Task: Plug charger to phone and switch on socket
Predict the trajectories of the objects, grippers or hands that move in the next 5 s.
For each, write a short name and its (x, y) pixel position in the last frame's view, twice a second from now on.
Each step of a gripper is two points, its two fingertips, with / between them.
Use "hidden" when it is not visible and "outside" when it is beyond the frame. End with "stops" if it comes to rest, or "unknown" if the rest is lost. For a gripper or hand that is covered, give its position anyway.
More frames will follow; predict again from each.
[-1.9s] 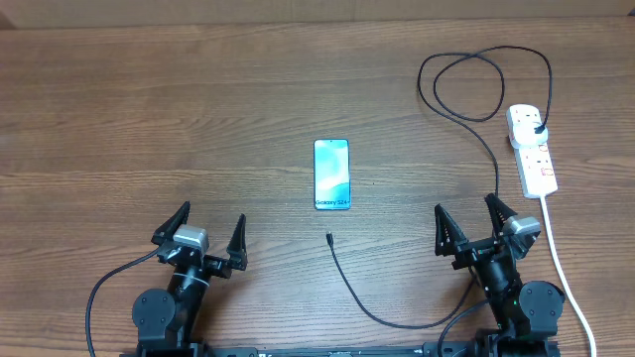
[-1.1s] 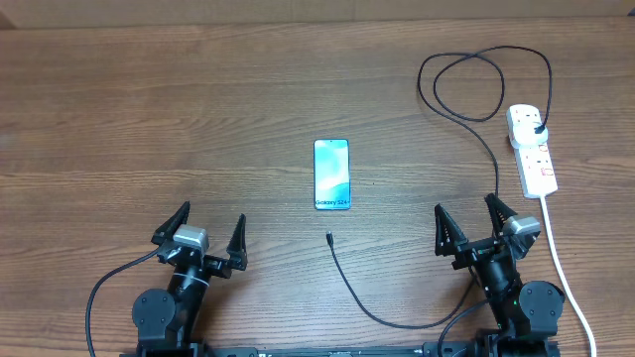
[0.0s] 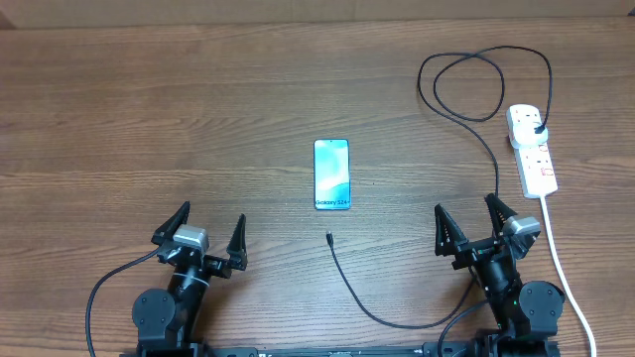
robot's left gripper: (190, 205)/(241, 216) (190, 205)/(241, 216) (190, 205)/(241, 216) (190, 205)/(241, 216) (190, 205)/(241, 216) (190, 205)/(241, 216) (188, 204)/(240, 215) (172, 202)/(230, 214) (179, 141)/(237, 146) (274, 122)/(322, 129) (312, 157)/(312, 157)

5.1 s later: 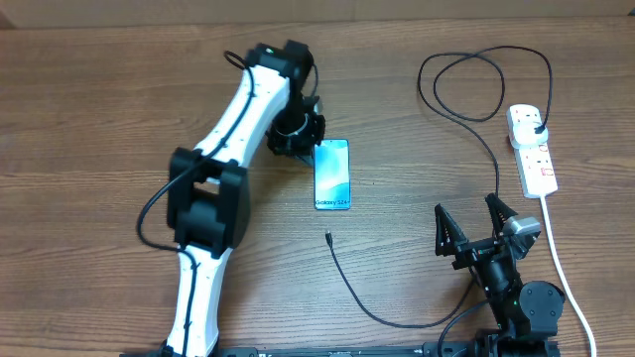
robot's left gripper: (313, 163)/(314, 163) (320, 170)/(330, 170) (305, 167)/(348, 171) (306, 168)/(349, 170) (308, 169)/(351, 169) (312, 169)/(355, 168) (312, 169)/(355, 169) (314, 167)/(356, 167) (315, 166)/(357, 165) (314, 167)/(357, 166) (316, 171)/(351, 171)

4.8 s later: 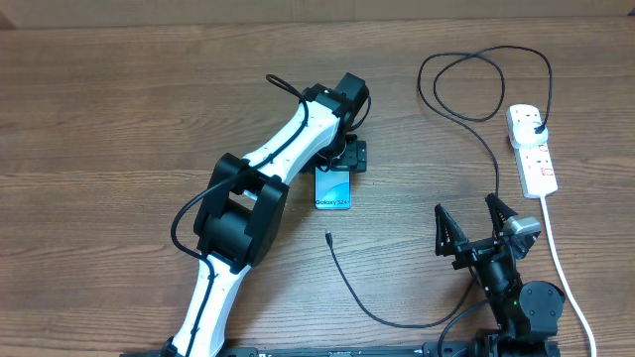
Galaxy smartphone with blue screen: (332, 175) (332, 175) (332, 175) (332, 175) (341, 180) (353, 188) (347, 180) (337, 172) stops
robot's left gripper: (315, 172)/(354, 171) (314, 171)/(352, 171) (316, 171)/(349, 171) (316, 171)/(348, 171) (329, 174)/(359, 170) (347, 194)/(369, 187) (340, 181)/(356, 172) (329, 171)/(342, 160) stops
robot's right gripper: (441, 207)/(488, 196) (441, 207)/(488, 196) (441, 207)/(488, 196) (441, 207)/(488, 196) (441, 207)/(488, 196) (441, 207)/(488, 196) (432, 213)/(475, 199) (463, 187)/(512, 185) (442, 148)/(463, 154) (362, 176)/(393, 180) (318, 193)/(348, 193)

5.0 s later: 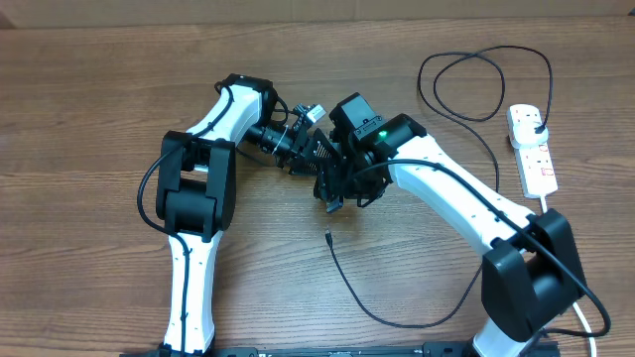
Galaxy smartphone with blue screen: (335, 172) (335, 172) (335, 172) (335, 172) (335, 172) (345, 148) (331, 131) (319, 115) (322, 104) (329, 100) (319, 111)
robot's left gripper: (330, 172)/(342, 162) (330, 172)/(342, 162) (330, 172)/(342, 162) (329, 173)/(342, 163) (329, 173)/(342, 162) (338, 155)/(343, 139) (341, 133)/(343, 118) (339, 118)/(340, 112) (341, 101)/(342, 98) stops
robot's right gripper: (318, 193)/(348, 193) (320, 187)/(343, 186) (326, 184)/(346, 184) (330, 185)/(344, 185) (338, 187)/(339, 187) (350, 162)/(350, 162) (340, 152)/(340, 152) (327, 136)/(327, 136) (329, 127)/(329, 127) (336, 124)/(336, 124) (338, 121)/(352, 127)

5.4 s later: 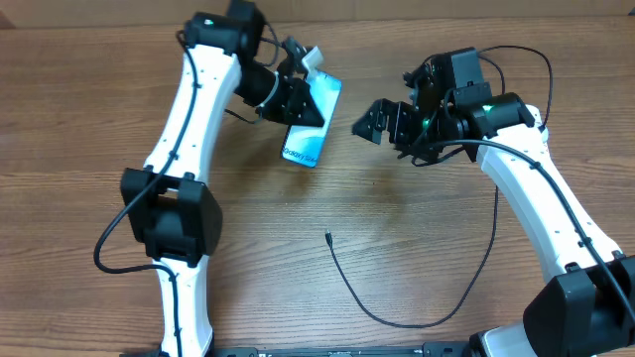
Galaxy smartphone with blue screen: (312, 119) (313, 152) (315, 170) (315, 176) (315, 182) (315, 184) (314, 185) (313, 186) (317, 188) stops
robot's left gripper: (321, 123)/(321, 123) (321, 162)/(322, 162) (315, 169)/(320, 170) (312, 176)/(317, 177) (307, 179)/(318, 180) (303, 181)/(319, 184) (305, 181)/(317, 183) (308, 174)/(317, 175) (319, 174)/(325, 175) (317, 178)/(324, 179) (313, 179)/(319, 180)
robot's right gripper: (359, 131)/(397, 144) (410, 143)/(457, 158) (411, 130)/(458, 145) stops

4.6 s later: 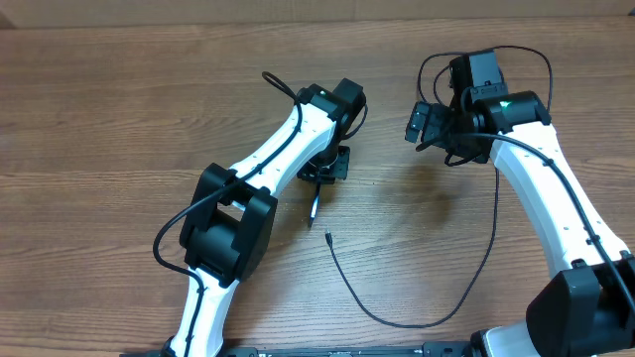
Galaxy smartphone with blue screen: (317, 190) (316, 190) (314, 191) (314, 191) (317, 178) (305, 155) (289, 137) (243, 122) stops
robot's left gripper: (316, 180)/(322, 181) (313, 179)/(319, 180) (313, 181)/(319, 182) (315, 183)/(317, 183) (317, 180)/(317, 180) (313, 136)/(313, 136) (299, 134)/(300, 134) (253, 116)/(253, 116) stops
robot's right gripper: (412, 130)/(458, 145) (411, 130)/(458, 145) (411, 130)/(458, 145) (411, 130)/(458, 144) (411, 130)/(458, 144) (409, 130)/(456, 145) (382, 149)/(394, 152) (333, 240)/(352, 234) (337, 255)/(350, 249) (363, 224)/(388, 222) (361, 216)/(376, 216)

